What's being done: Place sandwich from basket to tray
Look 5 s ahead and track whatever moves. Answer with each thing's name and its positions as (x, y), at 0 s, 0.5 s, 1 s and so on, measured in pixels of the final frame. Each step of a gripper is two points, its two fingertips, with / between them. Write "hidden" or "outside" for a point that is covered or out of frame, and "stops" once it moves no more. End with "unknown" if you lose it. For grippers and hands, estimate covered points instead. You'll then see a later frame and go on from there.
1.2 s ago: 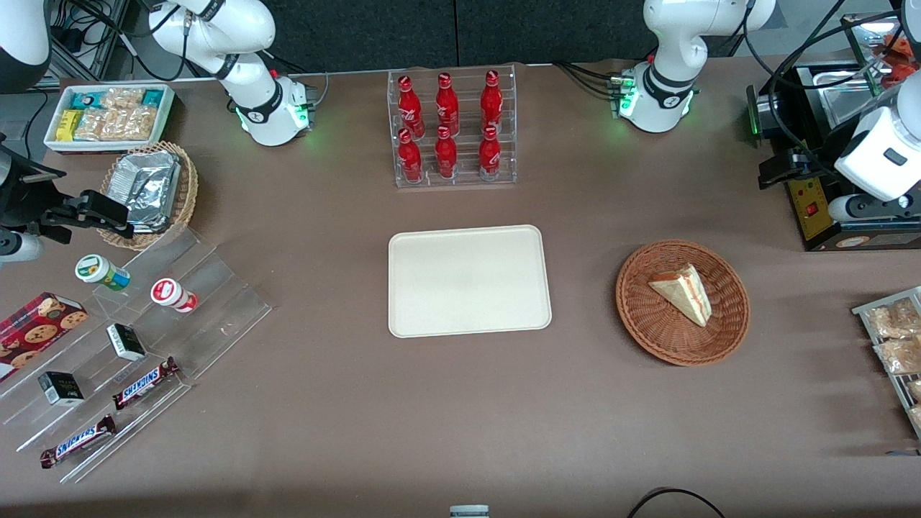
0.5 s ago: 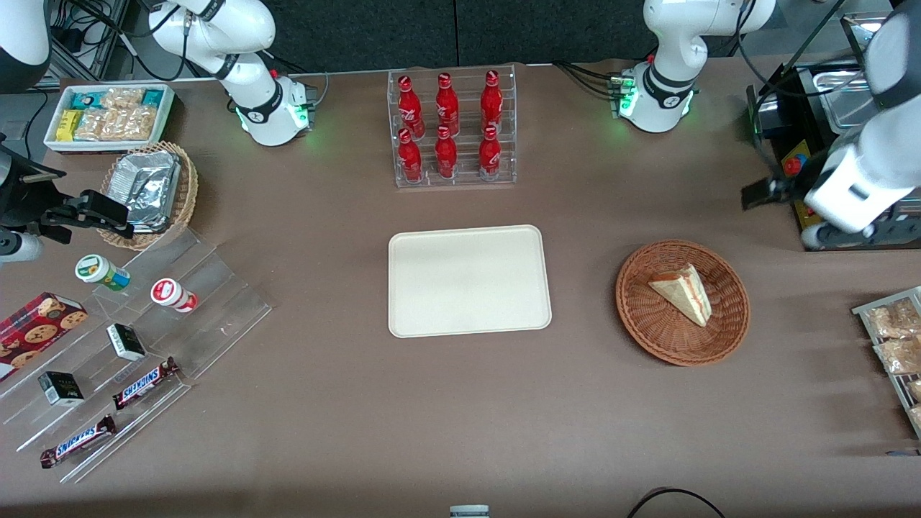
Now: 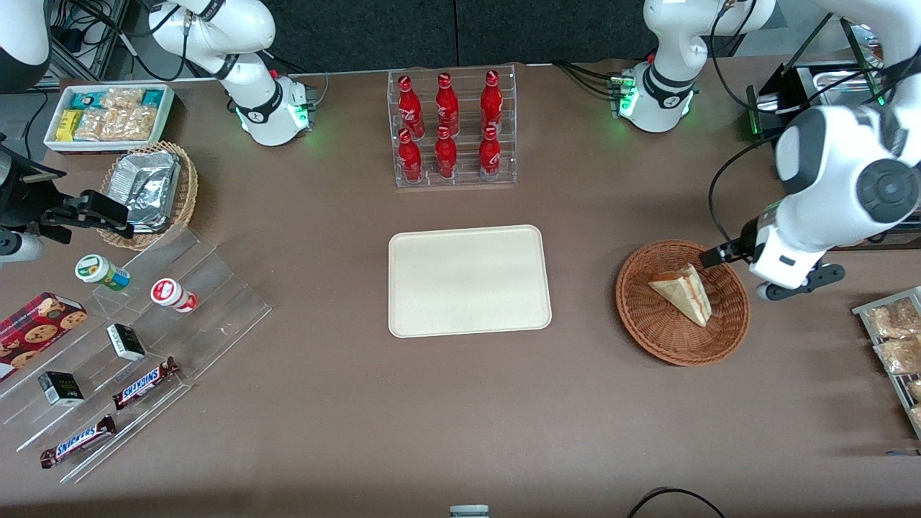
triangular sandwich: (685, 292) (685, 292) (685, 292) (685, 292) (686, 292) (688, 291) (673, 287) (608, 278) (522, 276) (483, 279) (470, 276)
gripper: (705, 262)/(748, 248) (689, 282)/(721, 259) (683, 286)/(711, 260) (679, 294)/(704, 267) (674, 290)/(699, 263) (679, 283)/(686, 274) (683, 274)/(690, 268) (603, 255)/(612, 251) (513, 245)/(522, 243) (474, 254)/(482, 252) (460, 254)/(475, 252)

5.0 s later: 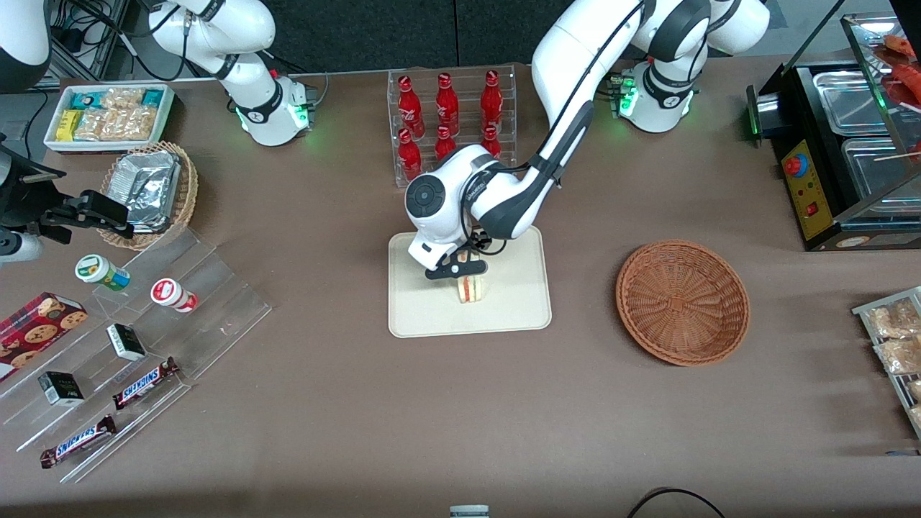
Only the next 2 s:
gripper: (460, 254)/(476, 252) (460, 258)/(500, 248) (607, 227)/(660, 208) (723, 192)/(779, 180) (779, 173)/(835, 167)

